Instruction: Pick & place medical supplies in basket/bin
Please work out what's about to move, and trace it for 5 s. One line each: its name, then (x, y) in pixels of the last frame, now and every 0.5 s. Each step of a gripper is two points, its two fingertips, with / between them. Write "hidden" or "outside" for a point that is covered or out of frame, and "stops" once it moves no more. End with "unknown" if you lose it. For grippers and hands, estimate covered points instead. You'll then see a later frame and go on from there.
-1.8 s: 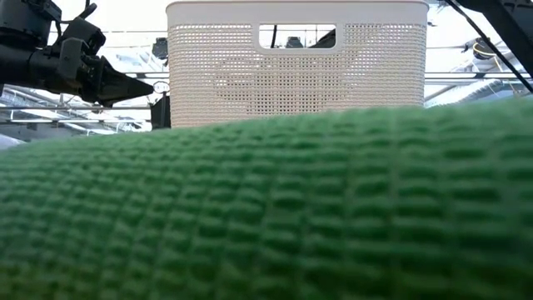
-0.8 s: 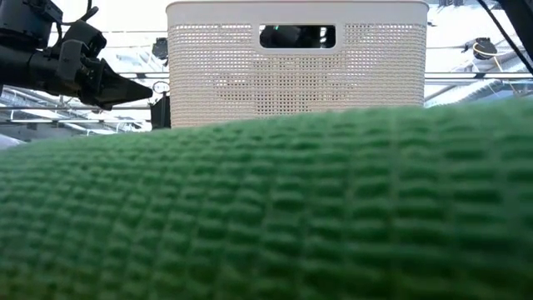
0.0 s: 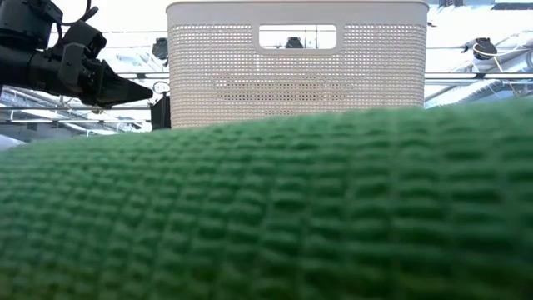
robot's left gripper: (153, 94)/(153, 93) (154, 95)/(153, 94) (154, 95)/(153, 94) (153, 99)/(152, 98) (156, 55)/(155, 53) outside outside outside outside (219, 148)/outside (252, 247)/outside
robot's right gripper: outside outside (402, 10)/(402, 10) (414, 41)/(414, 41) (413, 53)/(413, 53) stops

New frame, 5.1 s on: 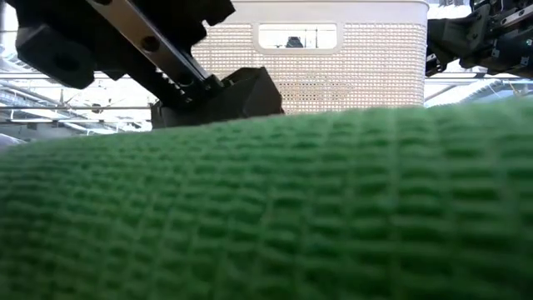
green bandage roll: (283, 212) (283, 133) hidden (147, 1) (152, 49) (158, 32) hidden hidden hidden hidden hidden
robot's left gripper: (241, 248)/outside (124, 129)/(83, 104) outside outside (144, 62)/(144, 59) (158, 26)/(160, 23) (256, 49)/(257, 47) (293, 135)/(293, 133) (292, 150)/(293, 146) (287, 123)/(289, 106) (268, 12)/outside
robot's right gripper: (415, 54)/(415, 54) (415, 57)/(415, 57) (414, 60)/(414, 60) (415, 58)/(415, 58) (416, 49)/(416, 49) (409, 58)/(409, 58) (406, 60)/(406, 60) stops

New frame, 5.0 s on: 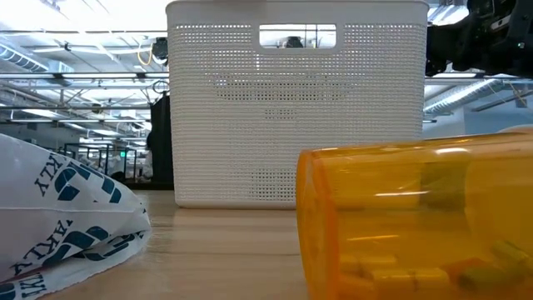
white perforated basket: (297, 103) (309, 85) (310, 97) (311, 107) (307, 111) stops
robot's left gripper: (268, 12)/outside outside (284, 46)/(288, 17) (293, 64)/(294, 62) (296, 66)/(298, 65) (296, 69)/(299, 64) (301, 65)/(308, 52) (295, 20)/outside outside outside (160, 77)/(160, 77)
robot's right gripper: (406, 61)/(406, 61) (407, 54)/(407, 54) (407, 52)/(407, 52) (408, 49)/(408, 49) (408, 49)/(408, 49) (408, 49)/(408, 49) (408, 50)/(408, 50) (407, 51)/(407, 51) (407, 55)/(407, 55) (407, 53)/(407, 53) (408, 50)/(408, 50)

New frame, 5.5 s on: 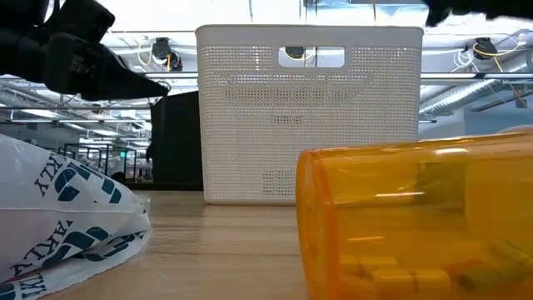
orange pill bottle: (433, 227) (433, 227) (433, 227) (433, 227) (433, 227) (433, 227) (433, 227) (425, 63) hidden hidden hidden
robot's right gripper: outside outside outside outside outside/(358, 20) (471, 213)/(357, 203) outside/(365, 275) (422, 124)/(357, 141) outside outside outside

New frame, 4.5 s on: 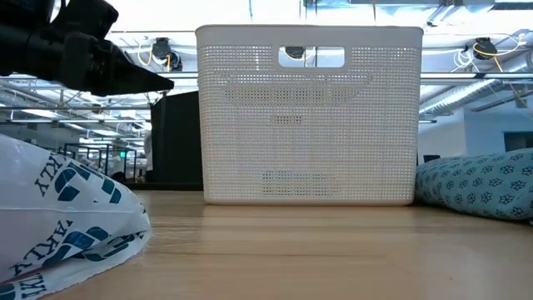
robot's left gripper: (173, 82)/(172, 82) (173, 81)/(173, 81) (175, 86)/(174, 86) (180, 92)/(180, 93) (181, 93)/(181, 94) (180, 101)/(180, 101) (176, 113)/(176, 114) stops
robot's right gripper: outside outside outside outside outside (282, 45)/(282, 47) (280, 123)/(276, 122) (284, 163)/(281, 162) (289, 179)/(285, 177) (289, 179)/(286, 175) (286, 150)/(285, 145)

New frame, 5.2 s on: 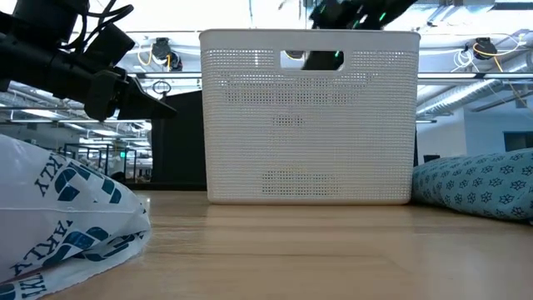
white packet with blue logos: (52, 215) (52, 215) (52, 215) (52, 215) (52, 215) (52, 215) (52, 215) (53, 215) (56, 216) (72, 210) (75, 198)
robot's left gripper: (177, 111)/(177, 112) (177, 112)/(177, 112) (177, 111)/(177, 112) (177, 112)/(177, 112) (177, 112)/(177, 112) (183, 74)/(182, 73) outside outside outside outside outside
robot's right gripper: (290, 107)/(290, 105) outside outside (412, 12)/(412, 13) (404, 49)/(404, 49) (404, 54)/(404, 54) (404, 52)/(404, 52) (404, 54)/(404, 54) (407, 56)/(407, 56) stops

